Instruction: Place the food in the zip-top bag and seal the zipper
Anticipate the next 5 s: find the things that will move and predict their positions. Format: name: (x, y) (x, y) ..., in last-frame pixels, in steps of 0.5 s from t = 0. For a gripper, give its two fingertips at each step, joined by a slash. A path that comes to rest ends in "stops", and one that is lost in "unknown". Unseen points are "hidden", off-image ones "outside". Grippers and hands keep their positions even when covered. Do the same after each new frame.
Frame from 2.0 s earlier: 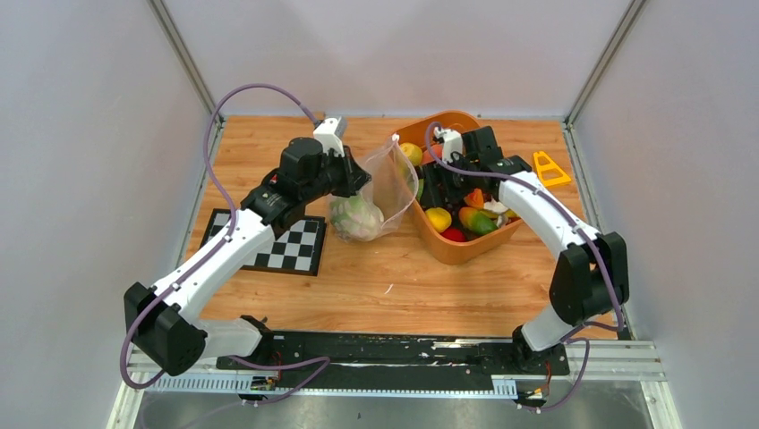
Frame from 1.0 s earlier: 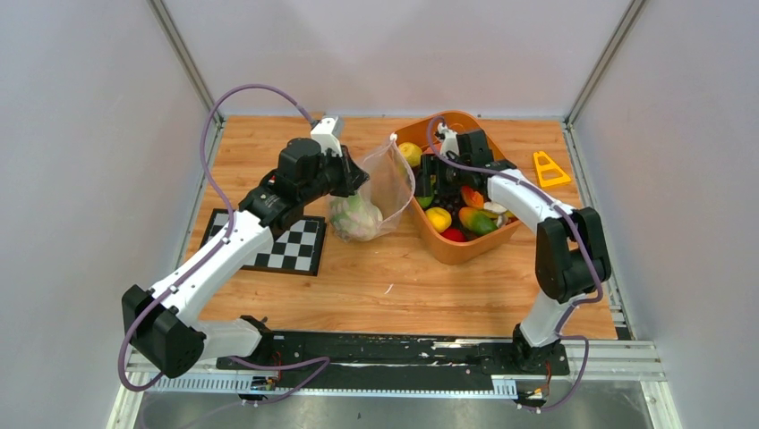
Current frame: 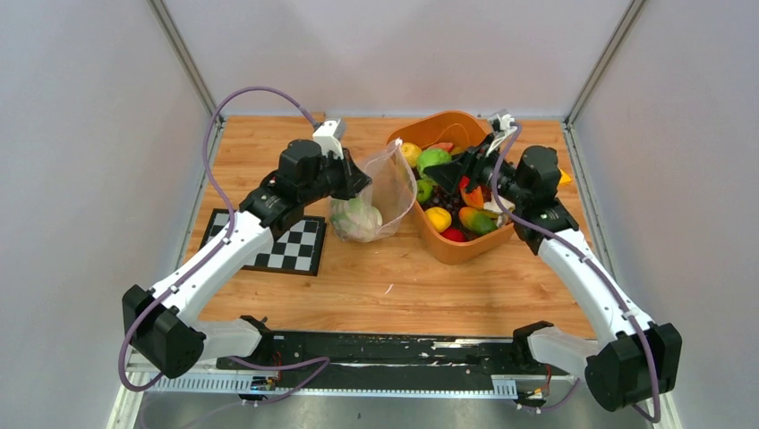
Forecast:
round green fruit: (434, 162) (405, 179) (394, 181) (386, 180) (370, 196) (357, 208) stops
yellow corn cob: hidden hidden hidden (484, 167) hidden hidden hidden hidden (473, 159) (439, 170) (424, 170)
red-orange mango: (472, 194) hidden hidden hidden hidden (472, 194) (472, 194) (471, 193) (462, 190) (433, 194) (425, 196)
robot's right gripper: (425, 169)/(440, 160) (391, 195)/(406, 177) (385, 193)/(402, 172) (382, 189)/(400, 169) (384, 184)/(410, 163) (443, 159)/(471, 157) (471, 170)/(499, 169) (479, 175)/(497, 173) (471, 176)/(486, 176) (435, 184)/(445, 184) (430, 180)/(438, 175)

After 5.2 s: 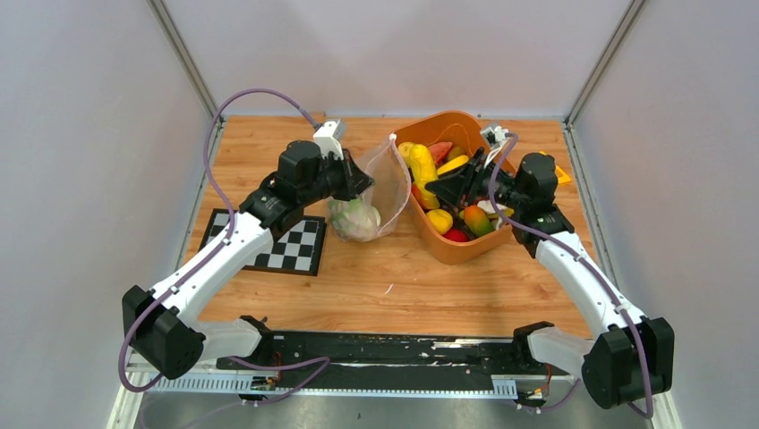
yellow corn cob: (422, 168) (393, 181) (383, 185) (385, 187) (379, 181) (375, 187) (372, 193) stops
robot's right gripper: (426, 184)/(433, 178) (400, 196)/(405, 187) (392, 196)/(401, 189) (391, 201)/(402, 193) (380, 191)/(391, 185) (375, 188)/(392, 180) (380, 193)/(399, 181) (415, 176)/(445, 167) (446, 183)/(473, 194) (443, 177)/(469, 183) (442, 198)/(466, 196)

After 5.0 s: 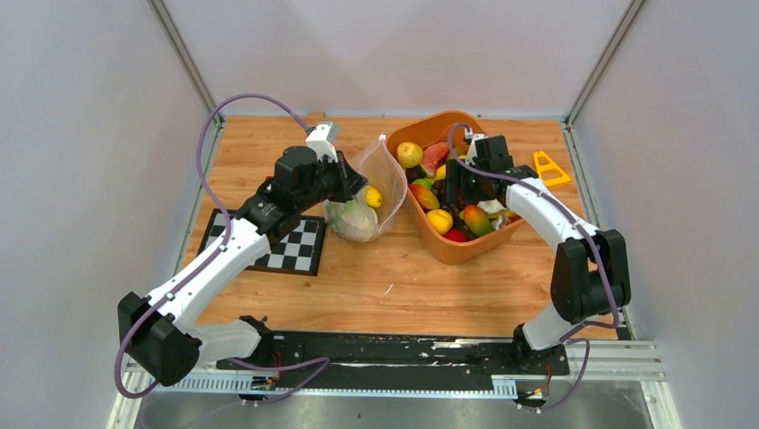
dark purple grape bunch: (451, 194) (453, 194) (455, 192) (457, 186) (453, 175) (445, 164) (416, 170) (393, 174) (387, 185) (381, 184) (377, 184)
robot's right gripper: (444, 196)/(467, 196) (444, 204)/(455, 203) (461, 192)/(463, 192) (468, 184)/(470, 184) (466, 167)/(468, 167) (456, 157)/(457, 157) (425, 160)/(426, 159) (400, 162)/(401, 161) (394, 180)/(396, 178) (384, 179)/(387, 178) (367, 172)/(383, 162)

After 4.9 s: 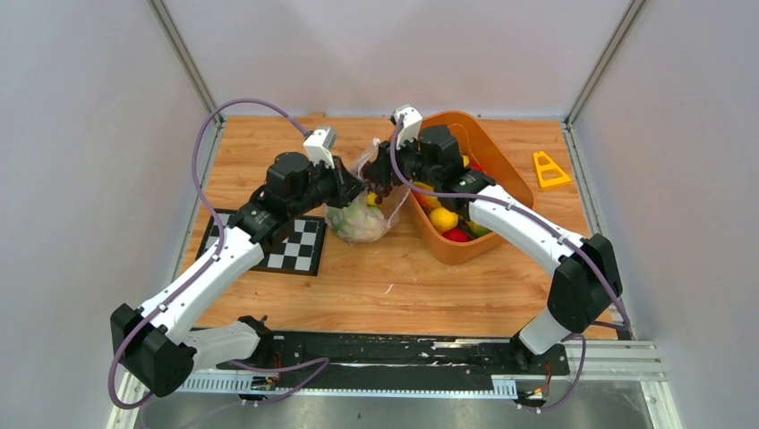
yellow pear: (444, 219) (444, 219) (444, 219) (444, 219) (444, 219) (444, 219) (444, 219) (444, 219) (445, 219) (453, 211) (462, 191)
robot's right gripper: (368, 168)/(381, 161) (377, 172)/(394, 160) (406, 169)/(421, 162) (447, 160)/(481, 164) (455, 178)/(489, 183) (436, 198)/(463, 200) (449, 200)/(461, 202) (448, 188)/(472, 191) (427, 209)/(450, 207) (440, 207)/(459, 205) (453, 182)/(474, 183)

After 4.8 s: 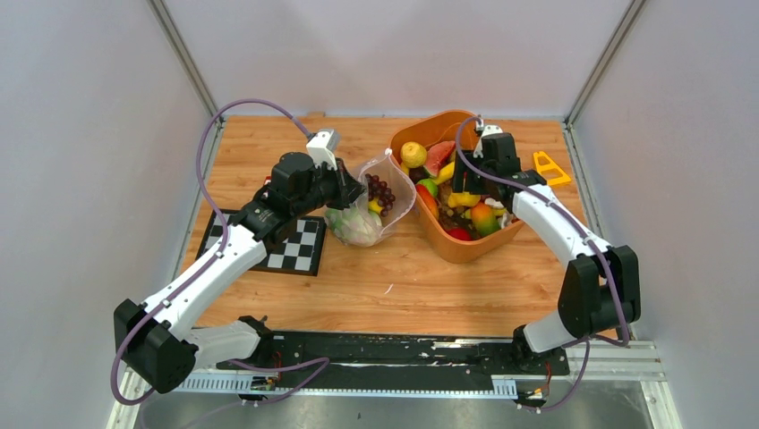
yellow pear: (464, 197) (459, 181) (440, 178) (405, 191) (387, 200) (380, 211) stops
watermelon slice: (440, 155) (440, 155) (440, 155) (440, 155) (440, 155) (440, 155) (440, 155) (440, 155) (440, 154) (448, 156) (457, 158)
robot's right gripper: (453, 183)/(474, 184) (453, 177)/(473, 179) (441, 160)/(459, 156) (389, 184)/(405, 171) (377, 191)/(398, 171) (403, 177)/(435, 161) (449, 168)/(469, 175) (429, 173)/(439, 181) (431, 172)/(434, 175) (440, 181)/(441, 182) (455, 196)/(457, 196)

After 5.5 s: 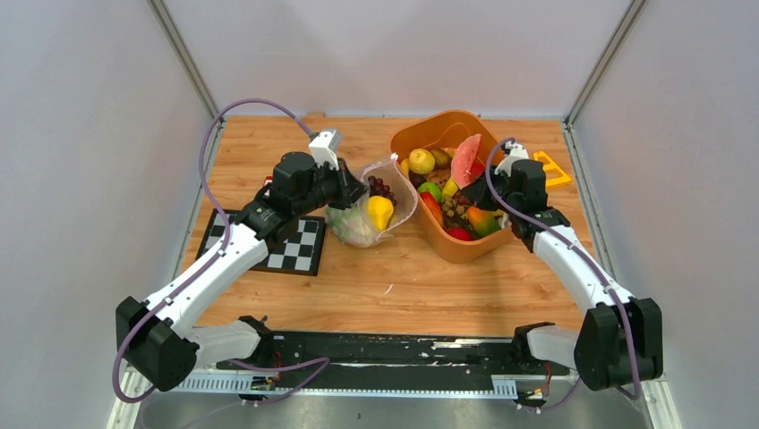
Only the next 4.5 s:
watermelon slice: (466, 160) (429, 158) (404, 168) (396, 177) (389, 187) (381, 183) (377, 180) (384, 184) stops
robot's right gripper: (464, 190)/(466, 190) (442, 187)/(443, 187) (414, 210)/(415, 209) (417, 227)/(418, 225) (410, 215)/(412, 214) (396, 204)/(398, 203) (393, 200)/(396, 198) (383, 189)/(388, 187) (377, 190)/(391, 184) (400, 197)/(417, 188)

